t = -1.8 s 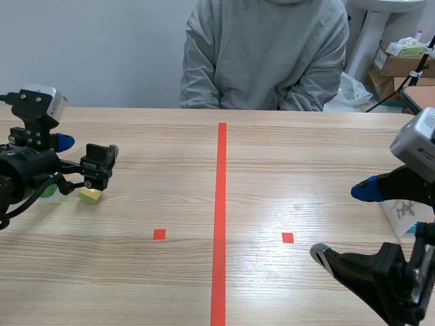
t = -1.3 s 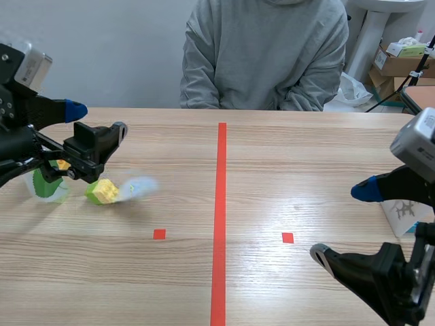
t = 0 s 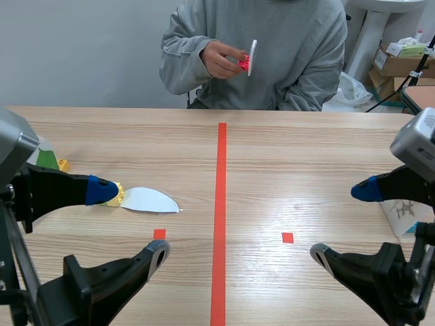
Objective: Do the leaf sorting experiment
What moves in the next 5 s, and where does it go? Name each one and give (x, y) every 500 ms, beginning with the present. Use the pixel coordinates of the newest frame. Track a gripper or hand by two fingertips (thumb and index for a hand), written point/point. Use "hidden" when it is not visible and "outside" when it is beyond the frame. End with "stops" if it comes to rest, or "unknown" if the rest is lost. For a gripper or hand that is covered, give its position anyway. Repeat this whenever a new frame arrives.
dark green leaf card on green and yellow blocks: (136, 198) (136, 198) (136, 199) (131, 197) (107, 187) (83, 177) (68, 170) stops
small lobed leaf card on red block: (249, 59) (220, 194) (221, 200) (222, 205) stops
hand on the left: (245, 53)/(245, 60) (225, 182)/(213, 190) (190, 187)/(177, 194) (166, 184)/(153, 190) (187, 150)/(178, 157) (207, 116)/(203, 123) (220, 95)/(217, 103) outside outside outside outside
robot's left gripper: (121, 193)/(165, 238) (90, 179)/(134, 219) (90, 180)/(134, 220) (90, 180)/(134, 220) (90, 180)/(134, 220) (90, 180)/(134, 220) (90, 180)/(134, 220) (90, 180)/(134, 220) (90, 180)/(134, 220) (89, 180)/(135, 219) (87, 176)/(135, 215)
robot's right gripper: (318, 252)/(352, 196) (319, 252)/(352, 196) (317, 248)/(351, 197) (320, 251)/(354, 204) (320, 251)/(354, 204) (320, 251)/(354, 204) (320, 251)/(354, 204) (321, 253)/(355, 205) (321, 254)/(355, 206) (312, 208)/(343, 159) (279, 210)/(301, 163)

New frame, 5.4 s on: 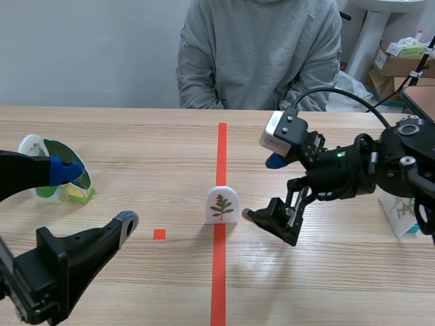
small lobed leaf card on red block: (222, 205) (222, 205) (222, 205) (222, 206) (221, 207) (293, 177) (350, 182) (371, 198) (363, 199) (359, 200) (359, 200)
large gray branched leaf card on blue block: (411, 194) (411, 194) (411, 194) (411, 194) (411, 194) (411, 194) (417, 199) (421, 202) (424, 203) stops
robot's right gripper: (248, 212)/(268, 167) (215, 231)/(234, 184) (208, 220)/(223, 189) (213, 207)/(217, 200) (214, 203)/(215, 200) (274, 160)/(276, 158) (350, 168)/(353, 168) (368, 182)/(371, 182) (357, 185)/(386, 187) (351, 184)/(391, 187) (349, 154)/(390, 153)

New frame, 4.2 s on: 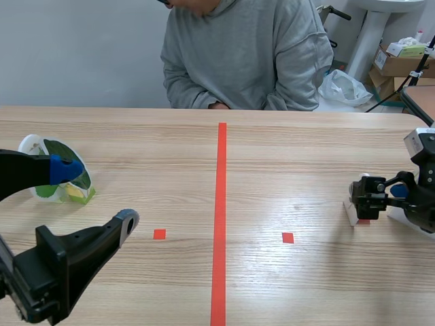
tall narrow card with slender leaf: hidden hidden hidden hidden hidden hidden hidden (181, 46) (196, 107) (212, 169) (218, 194)
hand on the left: (228, 108)/(225, 113) outside outside outside outside outside outside (181, 52)/(187, 67) (204, 117)/(195, 128) (227, 182)/(204, 190) (243, 153)/(215, 160)
robot's left gripper: (85, 172)/(133, 210) (85, 172)/(133, 210) (85, 172)/(134, 210) (85, 172)/(134, 210) (87, 168)/(135, 198) stops
robot's right gripper: (354, 185)/(389, 187) (350, 176)/(390, 179) (360, 135)/(403, 129) (346, 174)/(383, 143) (344, 230)/(376, 194) (350, 233)/(384, 193) (349, 228)/(382, 189) stops

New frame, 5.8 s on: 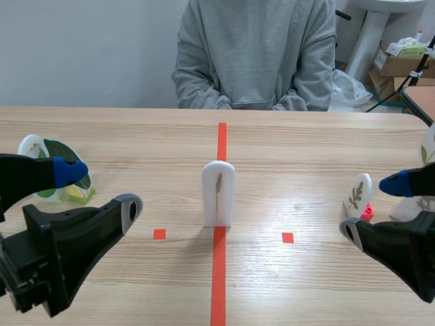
robot's left gripper: (90, 171)/(136, 196) (90, 171)/(136, 196) (90, 171)/(136, 196) (88, 163)/(134, 188) (88, 157)/(132, 191) (106, 167)/(137, 201) (143, 185)/(170, 214) (194, 194)/(219, 217) (207, 197)/(234, 218) (213, 199)/(232, 213) (225, 200)/(232, 204)

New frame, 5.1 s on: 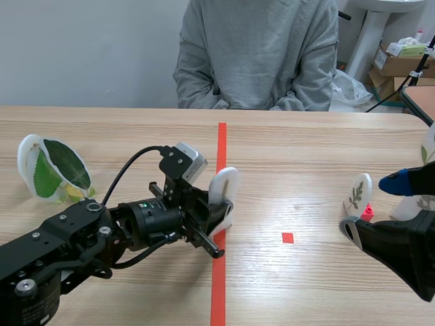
dark green leaf card on green and yellow blocks: (68, 170) (68, 170) (65, 170) (62, 169) (59, 168) stops
tall narrow card with slender leaf: (222, 201) (222, 201) (162, 191) (103, 181) (64, 180) (57, 190) stops
robot's left gripper: (227, 201)/(231, 203) (229, 202)/(229, 202) (207, 172)/(208, 172) (99, 152)/(99, 152) (70, 181)/(70, 181) (67, 187)/(67, 187) (53, 186)/(81, 189) (54, 169)/(85, 174) (31, 121)/(75, 137) (70, 144)/(110, 167) (81, 197)/(120, 224)

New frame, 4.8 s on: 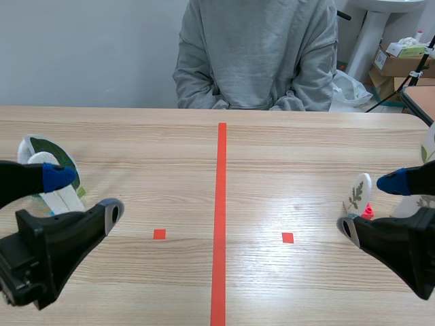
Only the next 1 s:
hand on the left: outside (211, 5)/(192, 0) (223, 30)/(219, 33)
hand on the right: outside (297, 5)/(323, 0) (287, 10)/(297, 15)
robot's left gripper: (78, 175)/(118, 198) (87, 191)/(126, 221) (86, 188)/(126, 218)

